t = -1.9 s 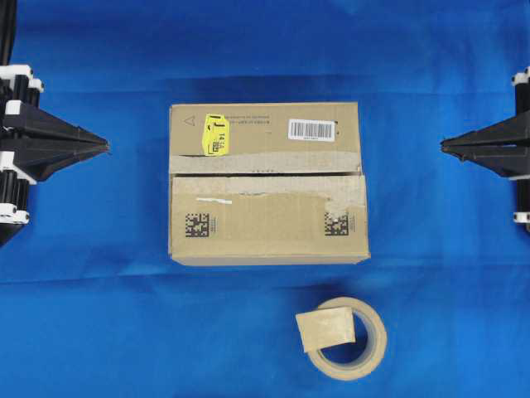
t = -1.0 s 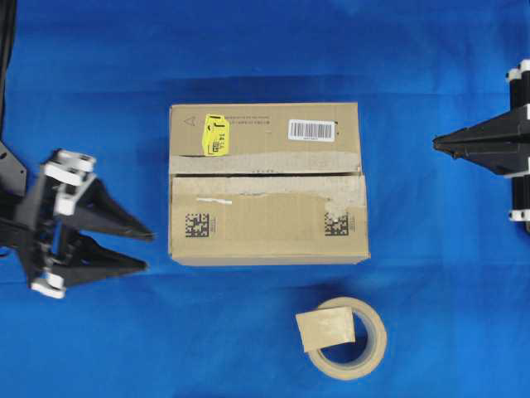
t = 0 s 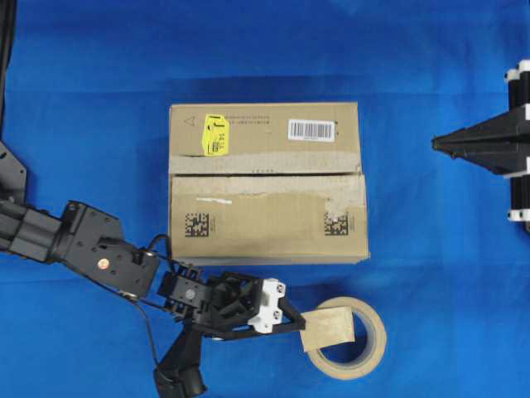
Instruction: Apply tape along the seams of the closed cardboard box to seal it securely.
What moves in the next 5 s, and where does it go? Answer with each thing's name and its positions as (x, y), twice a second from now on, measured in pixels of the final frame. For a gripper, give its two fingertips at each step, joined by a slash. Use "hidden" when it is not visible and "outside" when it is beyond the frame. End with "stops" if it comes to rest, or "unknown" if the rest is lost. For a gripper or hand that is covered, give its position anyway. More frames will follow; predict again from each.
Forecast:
piece of beige tape: (326, 328) (326, 328) (328, 327) (308, 313) (295, 261) (284, 199) (275, 175) (270, 177) stops
robot's left gripper: (308, 333)/(281, 336) (327, 328)/(301, 332) (307, 330)/(305, 330) (303, 326)/(300, 327) (282, 236)/(280, 238) (276, 174)/(274, 176) (264, 175)/(262, 176) (253, 173)/(251, 175) (252, 172)/(251, 174) stops
robot's right gripper: (446, 155)/(444, 134) (445, 156)/(443, 136) (443, 159)/(441, 138) (443, 159)/(441, 139) (443, 159)/(441, 139) (441, 151)/(440, 131) (437, 152)/(436, 133) (426, 155)/(425, 135) (388, 175)/(388, 117) (308, 177)/(309, 128) (276, 194)/(277, 149)

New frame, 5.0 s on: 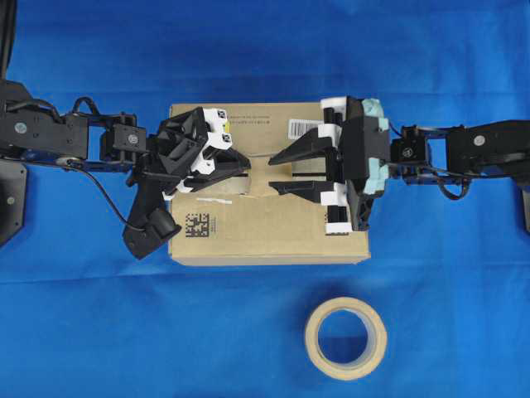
robot's left gripper: (253, 169)/(251, 170) (253, 169)/(251, 170) (251, 171)/(249, 172) (271, 158)/(244, 177) (272, 160)/(242, 176) (267, 162)/(234, 176) (263, 160)/(231, 175) (262, 144)/(234, 166) (249, 145)/(246, 166) (260, 183)/(259, 187) (257, 184)/(256, 187)
robot's right gripper: (276, 194)/(277, 149) (275, 193)/(278, 151) (277, 195)/(280, 154) (277, 195)/(281, 154) (278, 194)/(282, 154) (278, 195)/(281, 154) (278, 196)/(282, 156) (295, 193)/(298, 151) (297, 161)/(299, 133) (266, 158)/(268, 142) (258, 174)/(260, 159)

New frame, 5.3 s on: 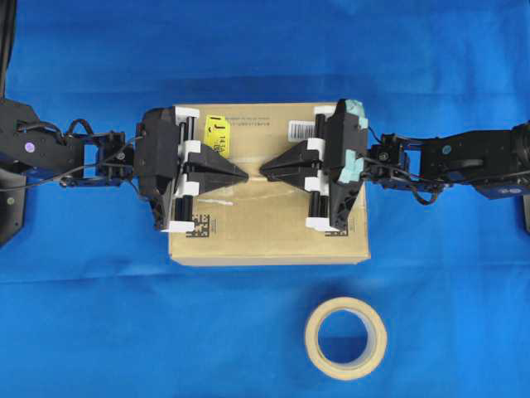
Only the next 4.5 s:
robot's left gripper: (246, 174)/(246, 177) (236, 172)/(236, 175) (252, 175)/(252, 178) (279, 205)/(278, 208) (264, 193)/(263, 196) (242, 186)/(242, 189) (240, 180)/(240, 183) (211, 166)/(210, 170) (126, 163)/(125, 167) (92, 173)/(92, 177)
robot's right gripper: (271, 180)/(274, 166) (296, 181)/(299, 168) (305, 166)/(307, 151) (259, 176)/(261, 161) (265, 192)/(268, 177) (298, 197)/(300, 183) (308, 197)/(310, 182) (373, 178)/(372, 160) (447, 190)/(444, 173) (441, 202)/(439, 187)

